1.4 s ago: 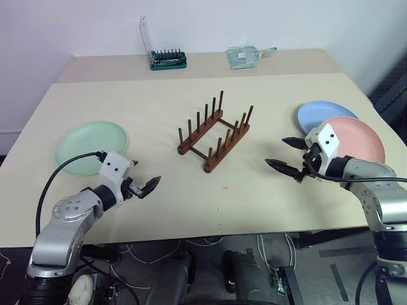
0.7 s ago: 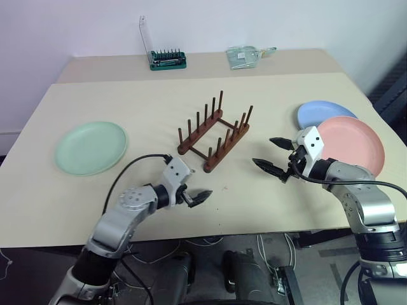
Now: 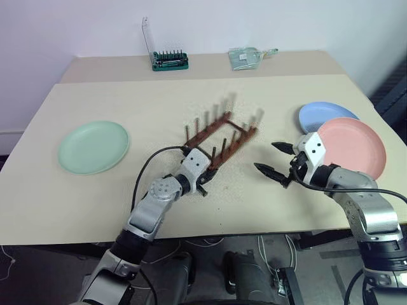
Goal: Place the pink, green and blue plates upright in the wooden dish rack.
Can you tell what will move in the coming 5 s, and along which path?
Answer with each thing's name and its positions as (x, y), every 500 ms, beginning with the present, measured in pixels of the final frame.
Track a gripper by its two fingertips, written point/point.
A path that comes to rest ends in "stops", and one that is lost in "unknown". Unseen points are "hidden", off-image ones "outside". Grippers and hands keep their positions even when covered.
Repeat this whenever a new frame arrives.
wooden dish rack: (221, 135) (232, 138) (242, 141) (247, 138) (242, 128) (242, 125) (244, 125) (244, 125) (248, 125) stops
pink plate: (350, 151) (350, 150) (349, 150) (350, 151) (344, 149) (346, 149) (349, 150) (354, 140) (304, 57) (288, 59) (289, 77)
left gripper: (219, 167)/(198, 153) (212, 176)/(200, 166) (206, 185)/(202, 179) (215, 181)/(213, 178) (212, 159)/(209, 156) (228, 174)/(226, 171) (241, 188)/(240, 184) (241, 189)/(240, 185) (240, 181)/(238, 178) (234, 178)/(232, 175) (231, 178)/(230, 175)
right gripper: (254, 163)/(271, 144) (265, 169)/(276, 157) (277, 175)/(281, 170) (276, 170)/(278, 168) (269, 154)/(272, 152) (291, 159)/(303, 152) (315, 167)/(329, 157) (331, 159)/(338, 152) (302, 62)/(304, 59) (291, 57)/(293, 55) (292, 70)/(294, 68)

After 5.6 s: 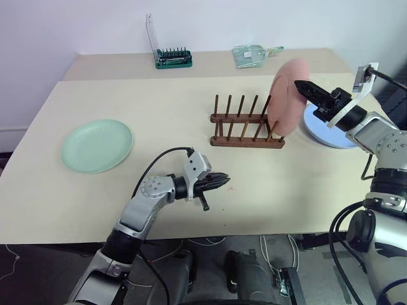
wooden dish rack: (249, 125) (249, 125) (244, 124) (248, 124) (249, 125) (247, 125) (243, 124) (243, 124) (243, 124) (239, 124) (239, 124)
pink plate: (288, 98) (288, 103) (282, 102) (288, 104) (288, 104) (286, 102) (281, 102) (281, 102) (281, 102) (275, 101) (275, 101)
green plate: (97, 146) (97, 146) (92, 149) (98, 145) (134, 124) (184, 60) (203, 64) (227, 44) (273, 27) (261, 61) (251, 82)
blue plate: (337, 125) (337, 125) (329, 122) (335, 125) (336, 126) (333, 125) (329, 123) (329, 123) (329, 123) (323, 120) (323, 120)
left gripper: (230, 179)/(228, 175) (228, 161)/(213, 147) (65, 147)/(43, 141) (84, 159)/(76, 160) (107, 134)/(103, 133) (148, 63)/(146, 67) (164, 66)/(162, 70) (100, 40)/(81, 51) (182, 133)/(165, 123) (213, 165)/(201, 151) (215, 168)/(203, 153)
right gripper: (294, 82)/(297, 80) (336, 46)/(355, 44) (215, 136)/(221, 109) (213, 146)/(221, 121) (213, 137)/(225, 111) (205, 126)/(210, 90) (207, 106)/(205, 100) (221, 82)/(222, 78) (270, 16)/(273, 15) (258, 53)/(261, 51) (247, 69)/(251, 67)

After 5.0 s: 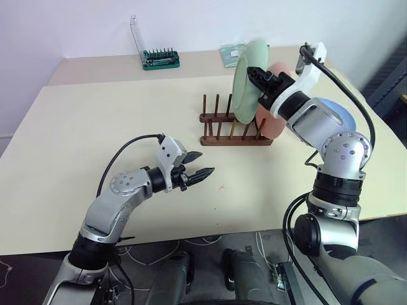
green plate: (251, 82) (247, 97) (246, 100) stops
blue plate: (323, 120) (323, 120) (323, 120) (325, 121) (310, 109) (269, 77) (228, 45) (214, 65) (213, 95) (213, 104) (215, 102)
left gripper: (215, 168)/(203, 153) (217, 169)/(204, 154) (221, 172)/(209, 156) (225, 175)/(213, 158) (218, 172)/(206, 156) (201, 166)/(189, 152) (185, 160)/(172, 147) (181, 163)/(169, 150) (186, 167)/(174, 153) (182, 169)/(170, 156) (167, 170)/(154, 158)
right gripper: (247, 69)/(251, 67) (241, 63)/(259, 64) (274, 86)/(297, 73) (310, 132)/(324, 118) (297, 112)/(303, 106) (261, 68)/(266, 64) (225, 25)/(229, 22) (209, 45)/(214, 42) (205, 56)/(213, 53) (224, 78)/(236, 72) (276, 131)/(291, 117)

